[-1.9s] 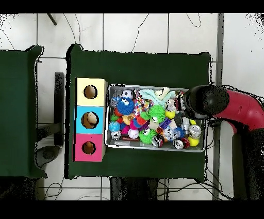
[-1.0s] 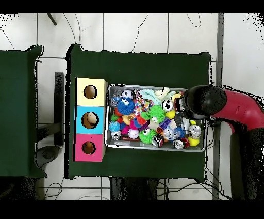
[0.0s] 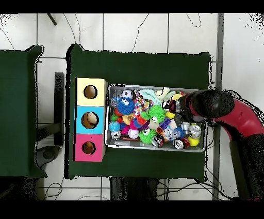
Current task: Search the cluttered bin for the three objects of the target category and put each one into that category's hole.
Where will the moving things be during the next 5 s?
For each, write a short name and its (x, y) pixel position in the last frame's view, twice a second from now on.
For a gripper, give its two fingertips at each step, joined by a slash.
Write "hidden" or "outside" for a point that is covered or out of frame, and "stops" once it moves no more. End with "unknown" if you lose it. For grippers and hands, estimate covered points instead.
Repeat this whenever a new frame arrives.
gripper: (170, 108)/(178, 107) (168, 111)/(175, 111) (162, 113)/(169, 113) (155, 115)/(162, 114) (148, 120)/(155, 118) (144, 124)/(151, 122) (144, 126)/(150, 124) (144, 126)/(150, 124) (146, 124)/(146, 124) (146, 123)/(146, 123) (142, 124)/(149, 122)

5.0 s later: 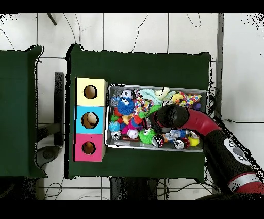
polka-dot sock: (144, 105) (144, 105) (144, 103) (144, 102) (144, 102) (145, 102) (144, 101) (145, 100) (146, 101) (147, 102) (150, 107)
green spiky ball: (157, 114) (157, 114) (159, 110) (160, 107) (160, 108) (160, 111) (160, 112) stops
striped rubber caterpillar: (137, 120) (137, 120) (140, 114) (141, 111) (140, 111) (140, 113) (139, 113) (137, 113) (139, 114) stops
crushed silver can: (167, 105) (167, 105) (170, 103) stops
gripper: (142, 124)/(149, 122) (143, 122)/(150, 121) (147, 113)/(154, 111) (148, 109)/(154, 107) (147, 108)/(154, 107) (151, 108)/(151, 108) (150, 107)/(150, 107) (145, 108)/(145, 108) (156, 105)/(156, 105) (159, 108)/(159, 108) (157, 120)/(157, 120)

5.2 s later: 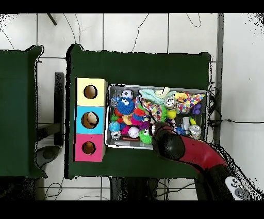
polka-dot sock: (152, 110) (158, 116) (158, 122) (157, 126) stops
gripper: (160, 123)/(160, 123) (168, 129)/(168, 129) (171, 133)/(171, 133) (167, 134)/(176, 134) (170, 135)/(179, 135) (167, 135)/(175, 136) (162, 135)/(170, 135) (161, 134)/(169, 134) stops

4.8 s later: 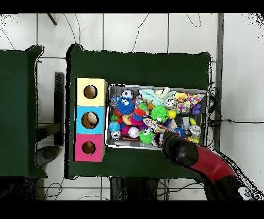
polka-dot sock: (156, 126) (156, 125) (156, 125) (156, 125) (154, 126) (154, 126) (153, 128) (155, 130) (159, 130) (164, 131) (166, 131)
gripper: (160, 133)/(168, 134) (159, 132)/(167, 132) (159, 132)/(167, 132) (165, 132)/(173, 131) (170, 125)/(179, 124) (172, 123)/(181, 123) (167, 127)/(175, 126) (167, 129)/(175, 128) (172, 129)/(180, 127) (179, 129)/(187, 128) (180, 129)/(187, 129)

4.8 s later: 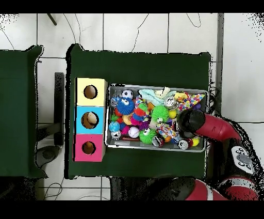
polka-dot sock: (166, 131) (167, 131) (167, 131) (167, 129) (168, 129) (169, 125) (166, 110) (152, 92) (133, 84) (121, 103) (125, 113)
gripper: (180, 129)/(188, 129) (179, 128)/(186, 129) (178, 128)/(186, 129) (180, 127)/(180, 127) (179, 126)/(179, 126) (176, 122)/(176, 122) (173, 102)/(173, 102) (165, 83)/(165, 83) (145, 81)/(145, 81) (129, 99)/(129, 99) (138, 112)/(138, 112)

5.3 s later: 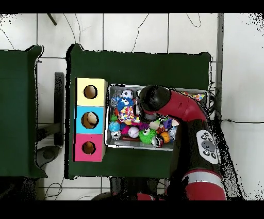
polka-dot sock: (128, 115) (130, 116) (130, 119) (130, 129) stops
green spiky ball: (161, 116) hidden hidden hidden hidden hidden (166, 119) (167, 121) stops
gripper: (142, 115)/(145, 116) (144, 117)/(152, 118) (148, 118)/(157, 118) (154, 114)/(162, 115) (156, 115)/(164, 115) (158, 119)/(166, 120) (162, 119)/(169, 120) (164, 122)/(171, 123) (167, 122)/(167, 122) (167, 123)/(167, 123) (165, 125)/(167, 125)

